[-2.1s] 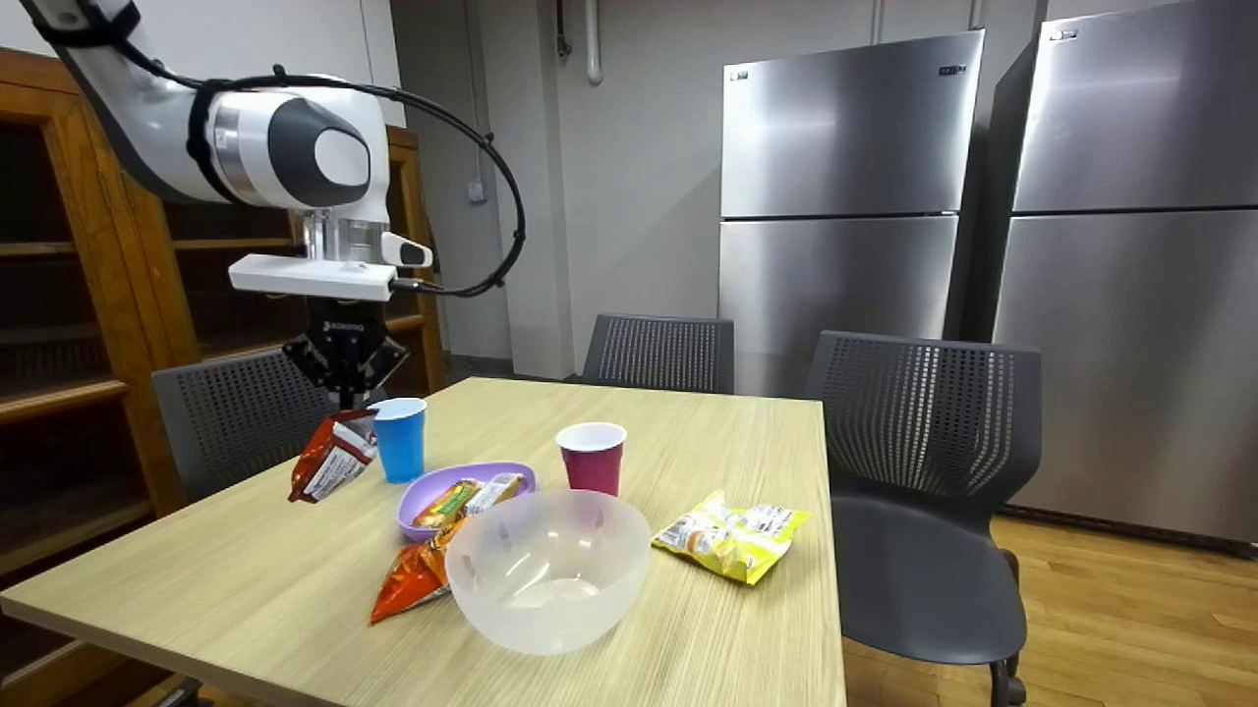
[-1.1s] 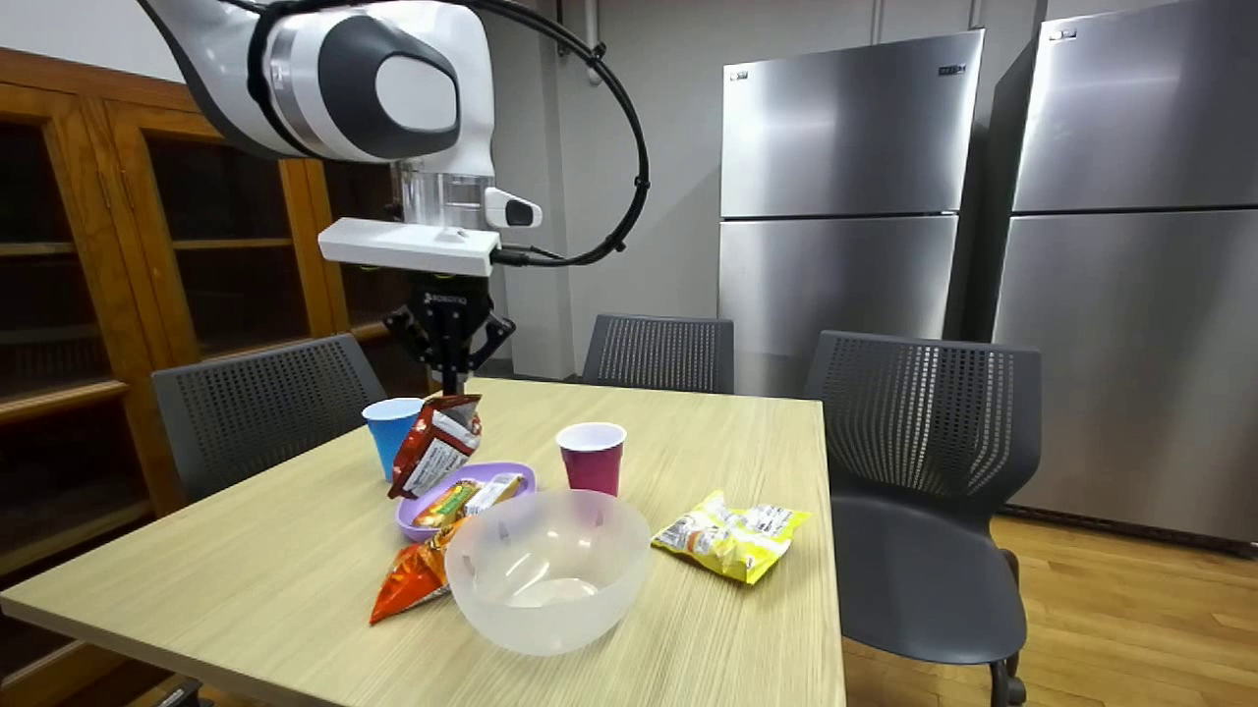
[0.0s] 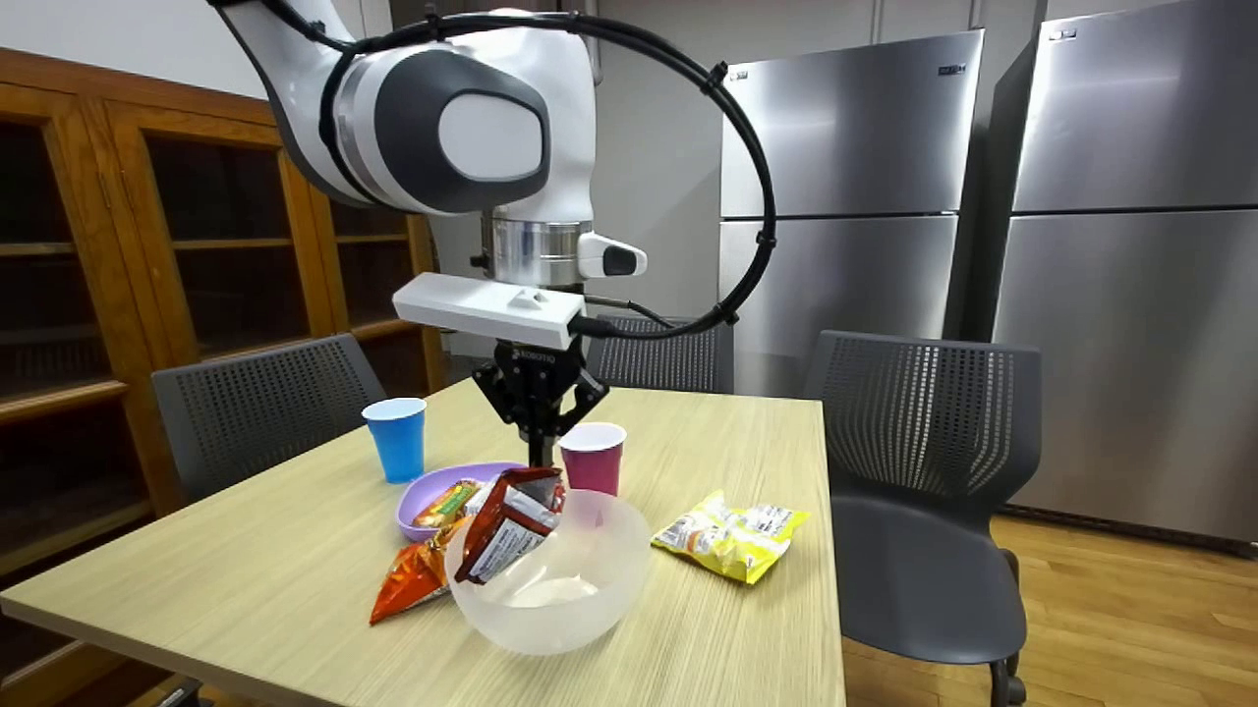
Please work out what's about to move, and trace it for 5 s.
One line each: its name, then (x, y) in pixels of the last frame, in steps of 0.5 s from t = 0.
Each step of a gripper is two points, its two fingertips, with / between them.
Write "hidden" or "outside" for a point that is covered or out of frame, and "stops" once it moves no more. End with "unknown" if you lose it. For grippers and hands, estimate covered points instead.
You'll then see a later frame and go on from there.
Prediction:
red snack bag: (509, 524) (520, 541) (538, 561) (565, 573) (570, 564) stops
gripper: (542, 466)/(542, 466) (556, 491)/(556, 491) (564, 500)/(564, 499) (592, 491)/(550, 482) (621, 471)/(542, 459) (621, 473)/(541, 460) (679, 464)/(596, 453) (767, 473)/(684, 461) (791, 501)/(712, 489) (782, 509)/(708, 498) (781, 521)/(707, 508)

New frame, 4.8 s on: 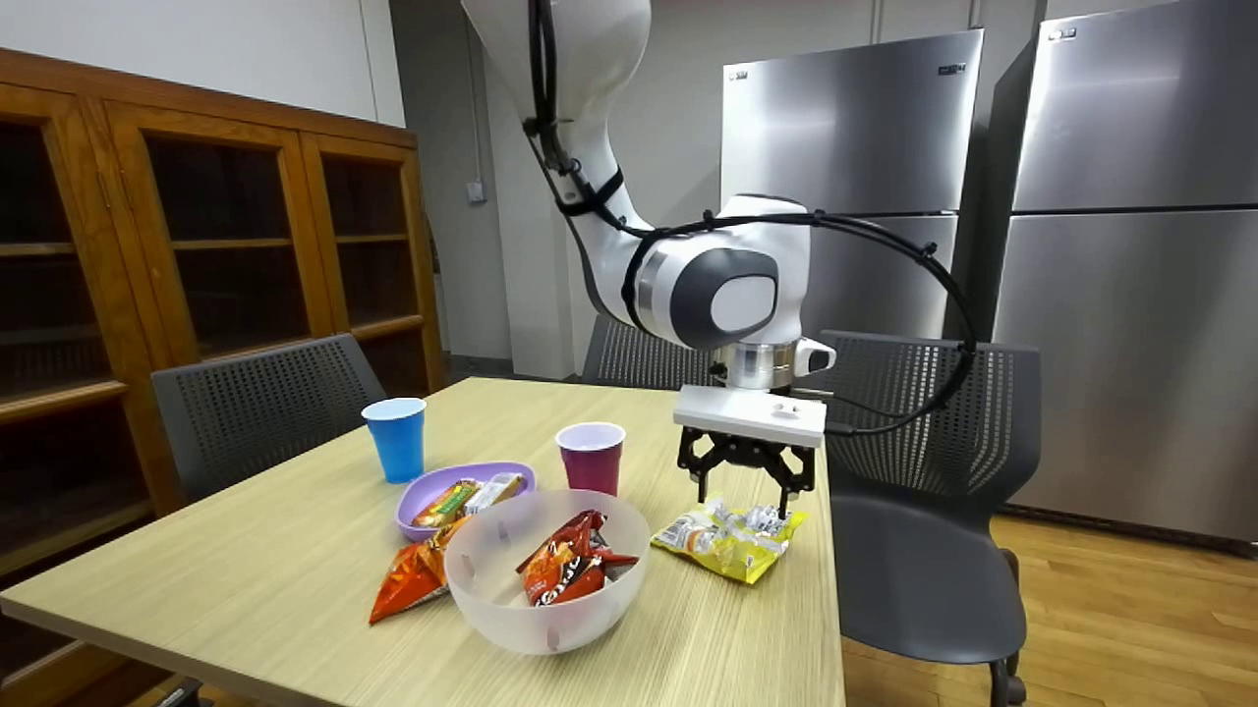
gripper: (781, 516)/(707, 504) (781, 524)/(707, 510) (771, 529)/(719, 519) (748, 529)/(741, 528) (747, 530)/(746, 529) (752, 506)/(751, 506) (761, 490)/(729, 485) (775, 495)/(702, 484) (771, 519)/(696, 505) (784, 533)/(709, 517) (787, 539)/(713, 521)

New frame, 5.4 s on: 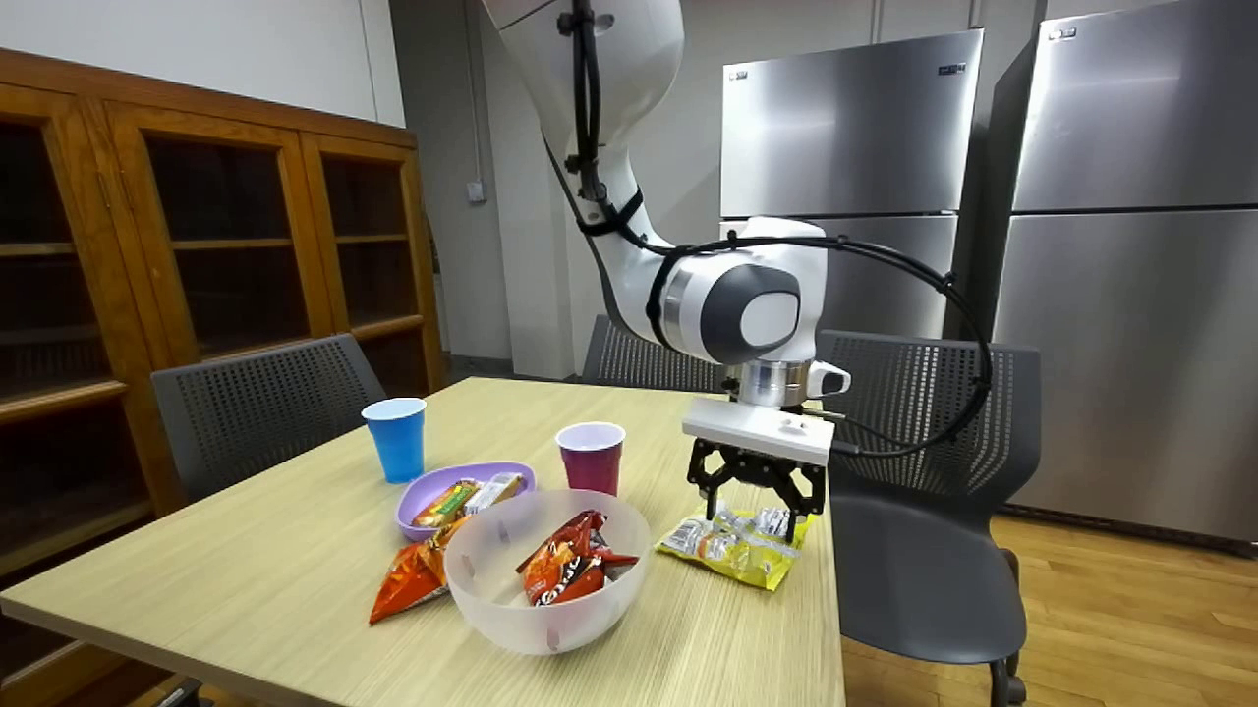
yellow snack bag: (739, 544) (739, 544) (741, 546) (743, 542) (749, 532) (770, 508) (748, 486) (715, 466) (678, 448) (619, 452) (592, 490)
gripper: (789, 539)/(715, 522) (793, 540)/(718, 524) (776, 544)/(734, 536) (755, 540)/(755, 540) (761, 528)/(760, 528) (776, 488)/(775, 488) (759, 459)/(758, 459) (729, 427)/(728, 427) (679, 420)/(678, 420) (624, 419)/(623, 419) (568, 452)/(568, 452)

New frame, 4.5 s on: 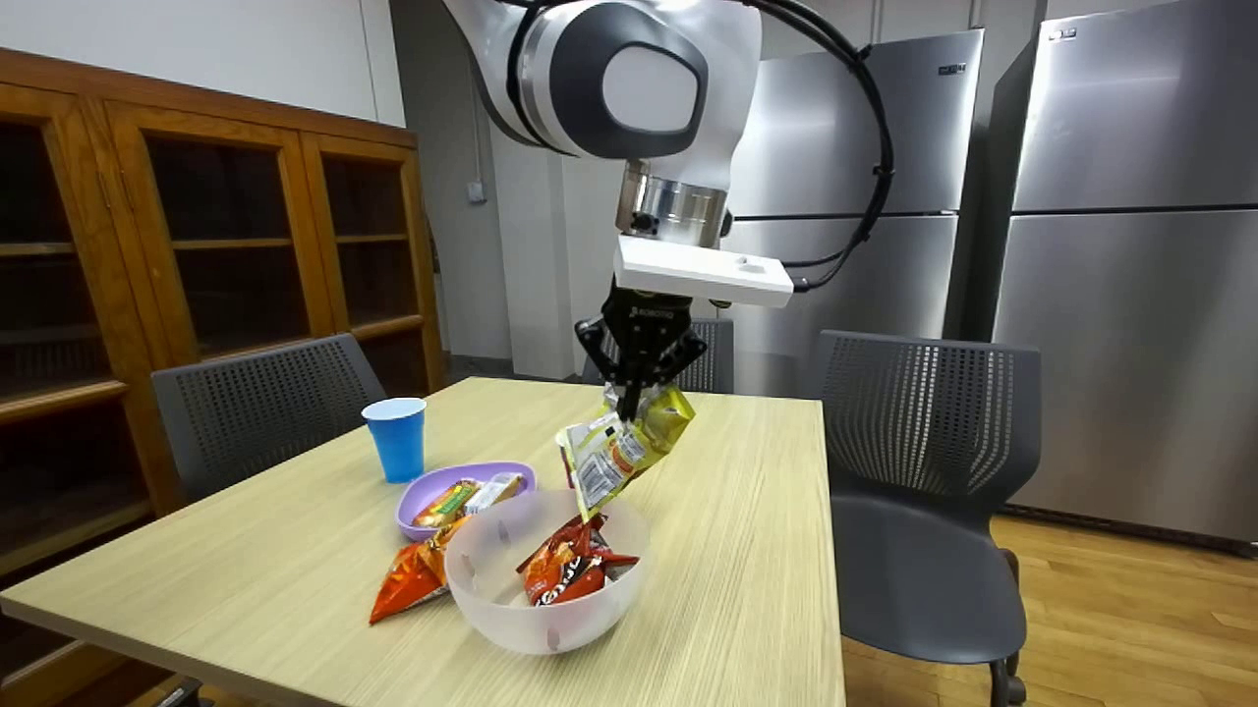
yellow snack bag: (621, 450) (594, 487) (566, 525) stops
gripper: (627, 419)/(626, 419) (571, 450)/(571, 450) (567, 464)/(539, 465) (595, 456)/(521, 458) (589, 444)/(507, 449) (579, 443)/(496, 450) (577, 445)/(494, 452) (525, 436)/(440, 442) (477, 444)/(389, 447) (464, 474)/(378, 476) (448, 508)/(362, 508)

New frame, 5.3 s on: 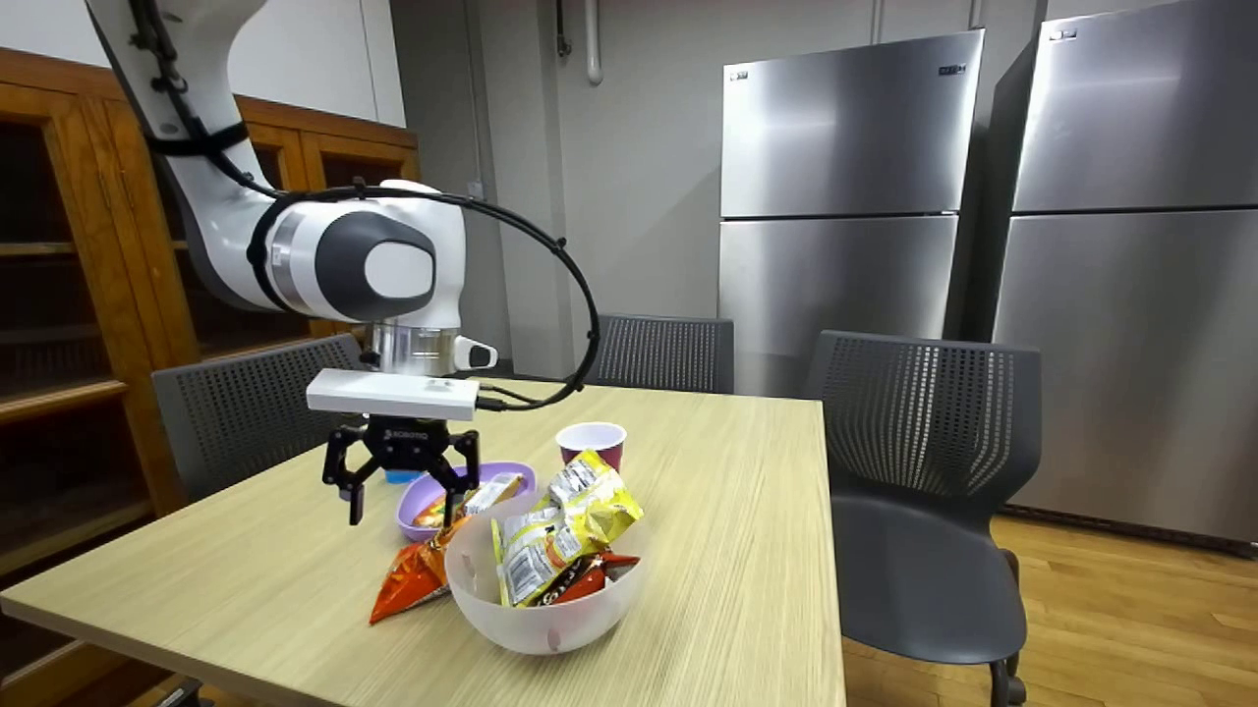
orange snack bag: (425, 570) (425, 570) (421, 571) (412, 569) (410, 563) (407, 529) (432, 490) (486, 473) (518, 484) (523, 507) (527, 521)
gripper: (446, 522)/(361, 522) (449, 535)/(366, 534) (442, 544)/(385, 544) (422, 547)/(414, 547) (417, 543)/(416, 543) (413, 505)/(412, 505) (429, 461)/(429, 461) (498, 440)/(498, 440) (526, 453)/(526, 453) (525, 482)/(524, 482) (544, 492)/(508, 490)

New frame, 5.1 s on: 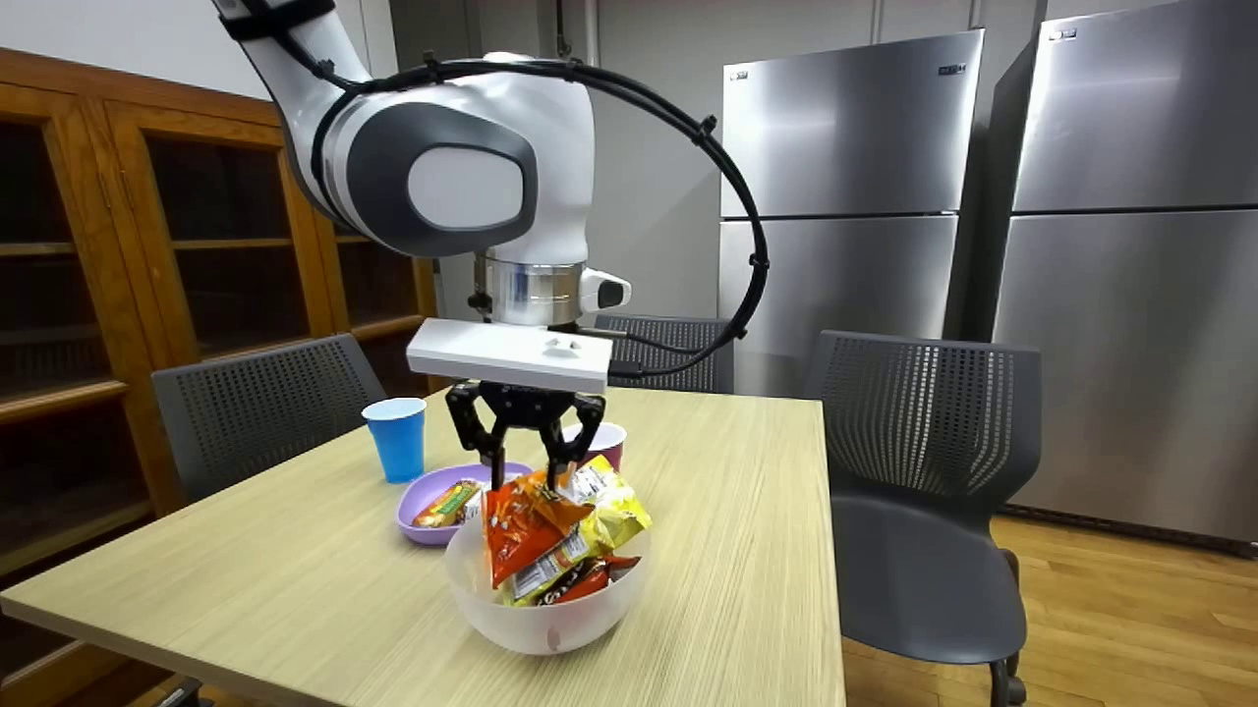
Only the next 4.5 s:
orange snack bag: (529, 524) (493, 548) stops
gripper: (551, 491)/(501, 488) (566, 477)/(476, 469) (543, 457)/(451, 446) (518, 432)/(427, 418) (506, 427)/(415, 419) (497, 434)/(406, 426) stops

